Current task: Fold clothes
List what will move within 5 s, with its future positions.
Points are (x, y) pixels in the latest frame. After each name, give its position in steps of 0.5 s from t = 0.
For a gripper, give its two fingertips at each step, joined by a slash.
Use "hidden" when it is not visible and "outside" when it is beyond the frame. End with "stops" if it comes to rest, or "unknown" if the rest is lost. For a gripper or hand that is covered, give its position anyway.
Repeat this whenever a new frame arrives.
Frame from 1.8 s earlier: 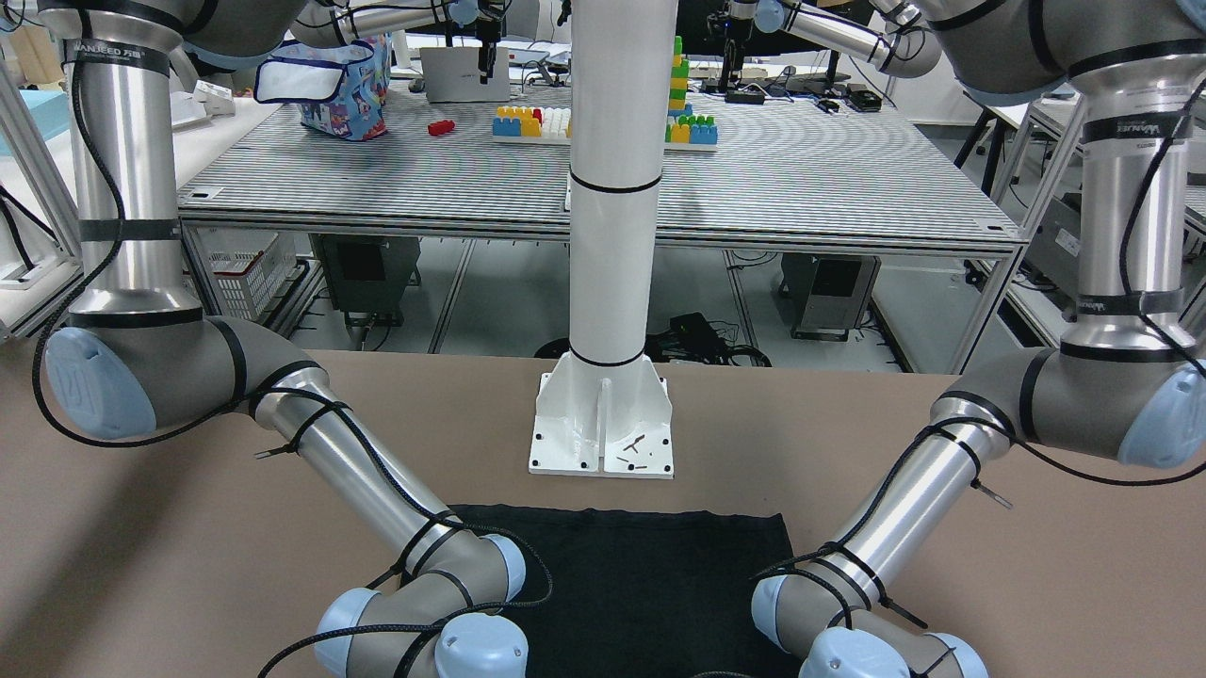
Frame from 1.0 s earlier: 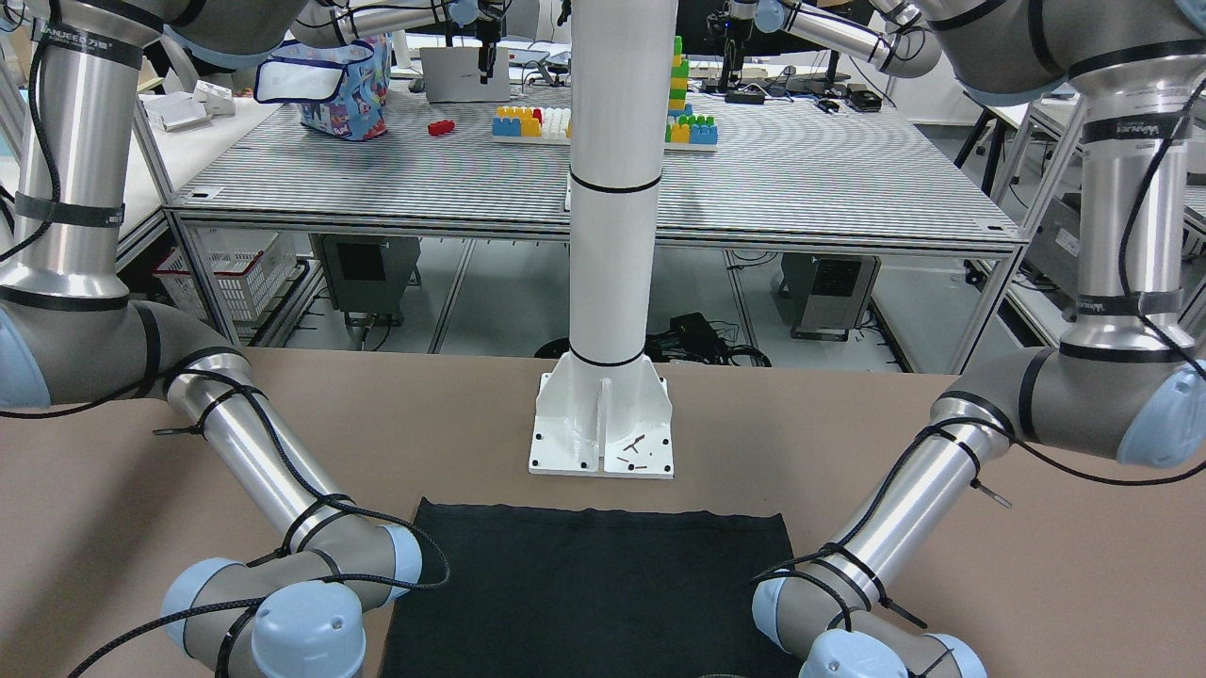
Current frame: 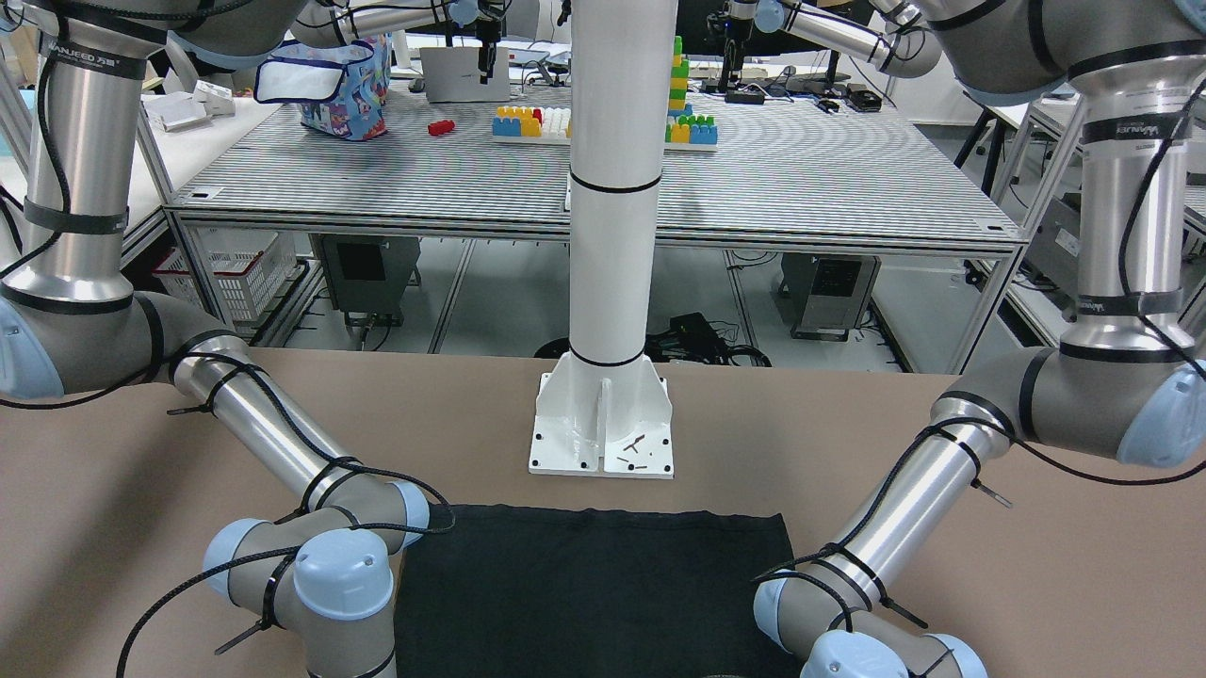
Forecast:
left gripper: outside outside outside outside outside (424, 544)/(486, 552) (413, 526)/(474, 533) (402, 507)/(461, 514) stops
right gripper: outside outside outside outside outside (780, 569)/(837, 586) (776, 546)/(825, 558) (771, 522)/(813, 530) (758, 514)/(788, 520) (752, 517)/(770, 522) (765, 520)/(778, 523)

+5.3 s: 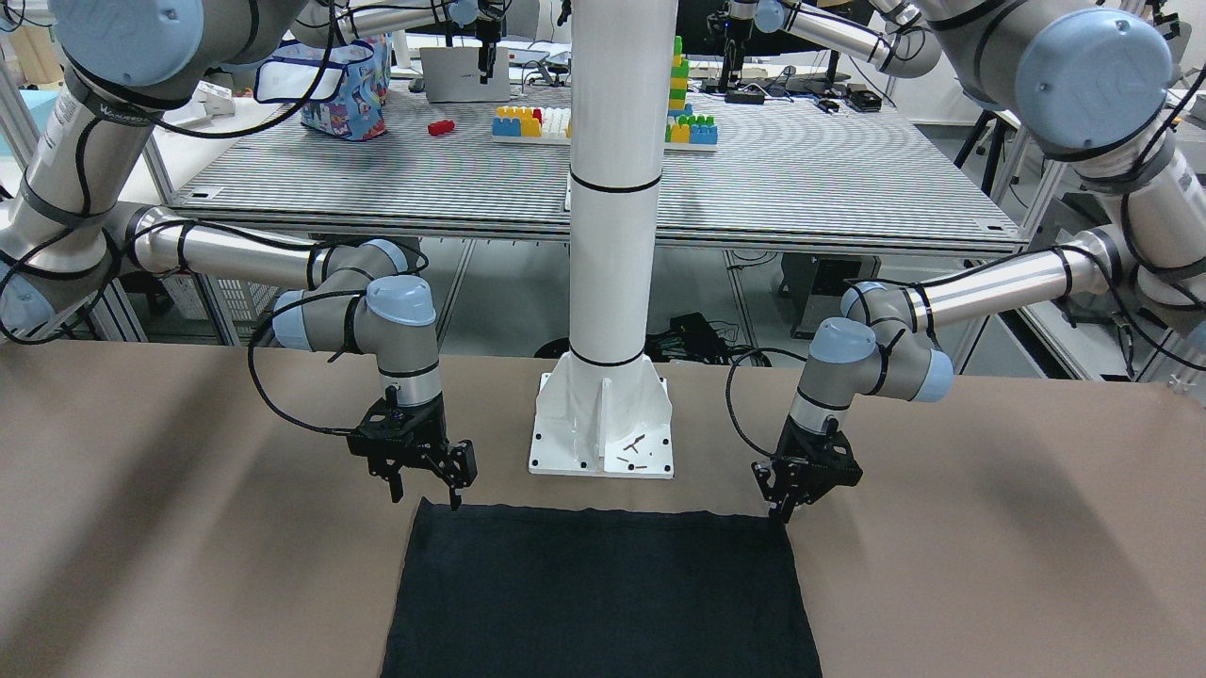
black T-shirt: (601, 595) (601, 595) (601, 595) (601, 595) (601, 595) (601, 595) (601, 595) (601, 594) (601, 591) (604, 567) (607, 543)
left gripper: (396, 501)/(454, 508) (390, 503)/(447, 509) (385, 504)/(440, 510) (398, 505)/(437, 509) (414, 505)/(435, 507) (417, 506)/(431, 507) (420, 508)/(427, 508) (425, 504)/(430, 504) (430, 493)/(436, 493) (438, 441)/(443, 441) (445, 388)/(451, 388)
right gripper: (773, 522)/(782, 524) (773, 522)/(780, 524) (773, 522)/(778, 524) (773, 522)/(778, 524) (773, 522)/(778, 524) (773, 522)/(778, 524) (773, 522)/(778, 524) (770, 515)/(776, 517) (767, 502)/(772, 504) (764, 442)/(769, 444) (761, 382)/(766, 385)

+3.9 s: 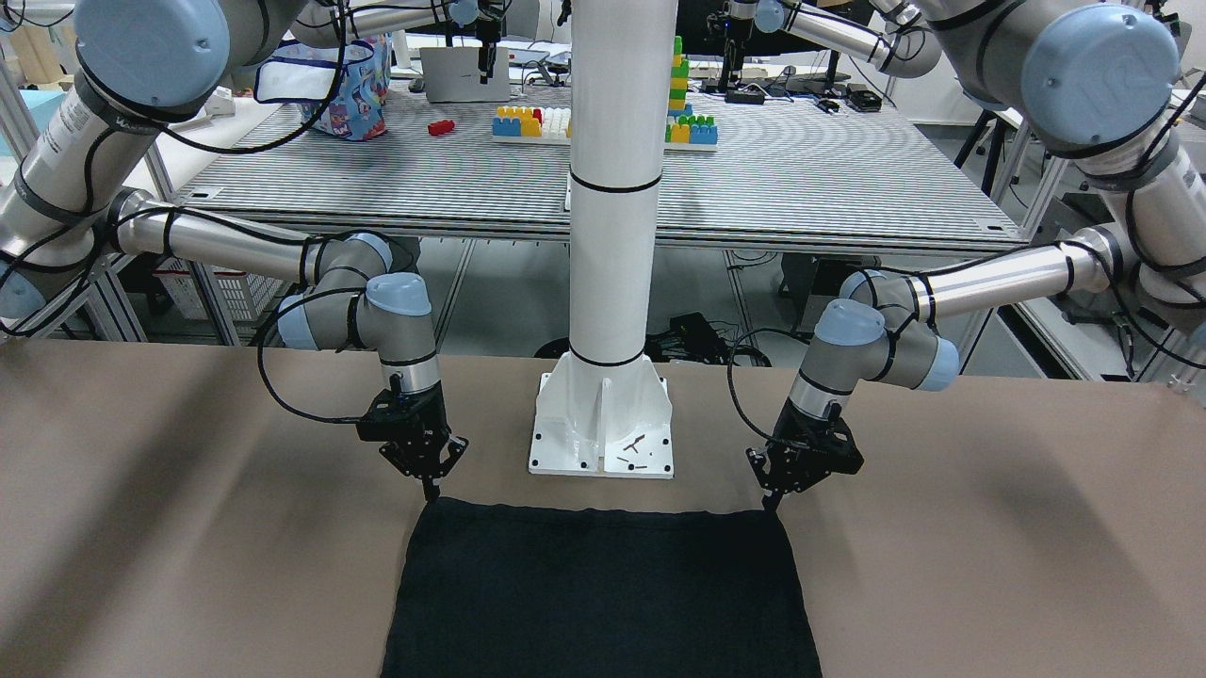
black T-shirt: (601, 593) (604, 570) (607, 546) (610, 522) (610, 539) (609, 560) (612, 581) (616, 602) (616, 611) stops
left gripper: (430, 499)/(435, 499) (437, 446)/(443, 446) (444, 394)/(450, 394) (451, 341)/(457, 341) (440, 380)/(445, 380) (426, 430)/(431, 430) (405, 496)/(411, 496) (381, 567)/(388, 569) outside outside outside
right gripper: (767, 508)/(773, 510) (764, 449)/(770, 451) (761, 389)/(767, 392) (758, 329)/(763, 332) (765, 370)/(771, 373) (774, 425)/(780, 427) (803, 514)/(809, 516) (839, 615)/(846, 617) outside outside outside

